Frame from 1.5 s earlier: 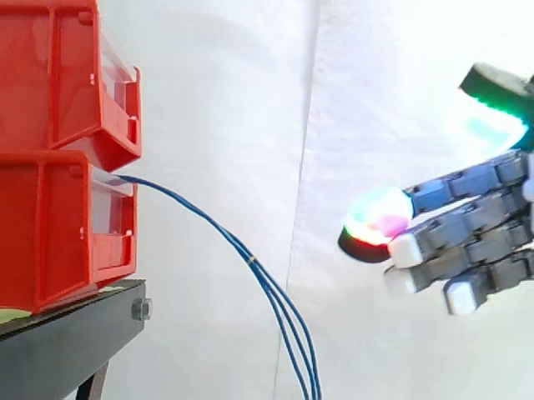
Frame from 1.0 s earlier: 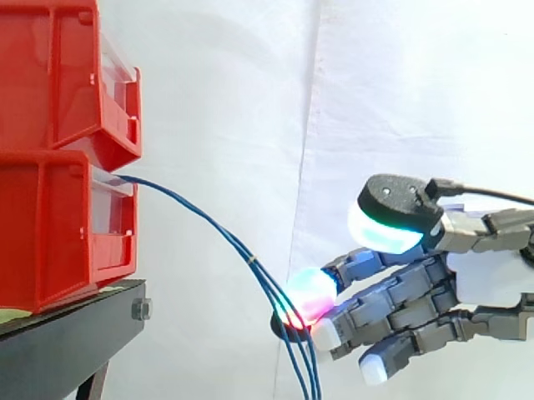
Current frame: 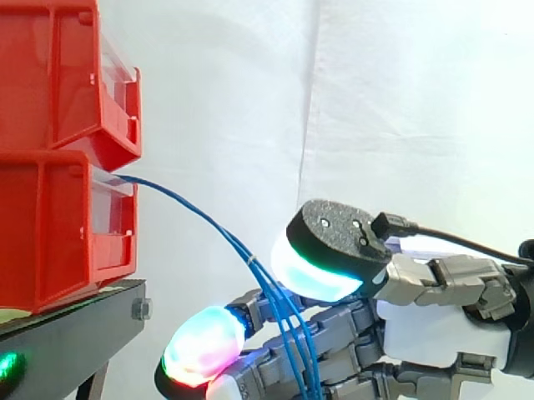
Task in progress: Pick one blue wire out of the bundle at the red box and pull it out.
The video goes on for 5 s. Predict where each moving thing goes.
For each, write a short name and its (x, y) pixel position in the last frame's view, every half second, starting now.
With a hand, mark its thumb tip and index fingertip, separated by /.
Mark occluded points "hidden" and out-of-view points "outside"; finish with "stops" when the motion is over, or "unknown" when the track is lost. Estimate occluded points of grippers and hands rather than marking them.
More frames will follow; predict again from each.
five-fingered robot hand: (286, 262)/(184, 360) (284, 245)/(187, 339) (282, 228)/(190, 318) (268, 217)/(181, 292) (261, 219)/(182, 286) (263, 233)/(193, 291) (273, 255)/(200, 309) (284, 285)/(207, 335) (284, 262)/(208, 318) (284, 248)/(209, 305) (277, 226)/(204, 280)

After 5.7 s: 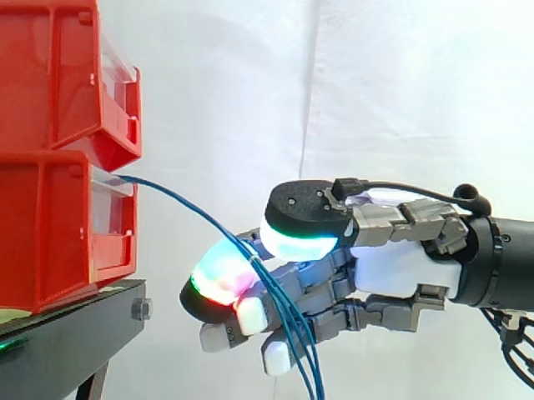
blue wire: (249, 255) (261, 250) (273, 246) (272, 247) (289, 238) (313, 222) (320, 209) (324, 204) (328, 200) (333, 202) (338, 200)
tied bundle of blue wires: (251, 255) (263, 250) (275, 246) (275, 246) (292, 235) (290, 239) (247, 257) (235, 260) (231, 261) stops
five-fingered robot hand: (274, 237)/(209, 280) (282, 232)/(226, 275) (290, 227)/(243, 271) (287, 239)/(249, 274) (311, 237)/(275, 267) (345, 233)/(308, 257) (349, 219)/(317, 245) (337, 198)/(315, 235) (324, 177)/(312, 226) (319, 179)/(314, 227) (323, 178)/(316, 224)

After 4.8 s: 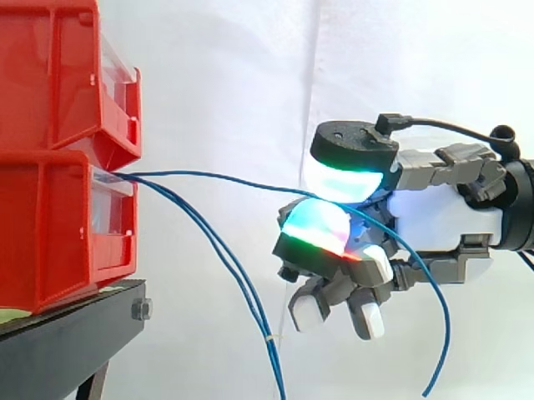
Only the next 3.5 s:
blue wire: (335, 203) (342, 195) (346, 187) (340, 191) stops
five-fingered robot hand: (320, 181)/(314, 227) (328, 173)/(320, 218) (344, 172)/(337, 212) (338, 177)/(333, 216) stops

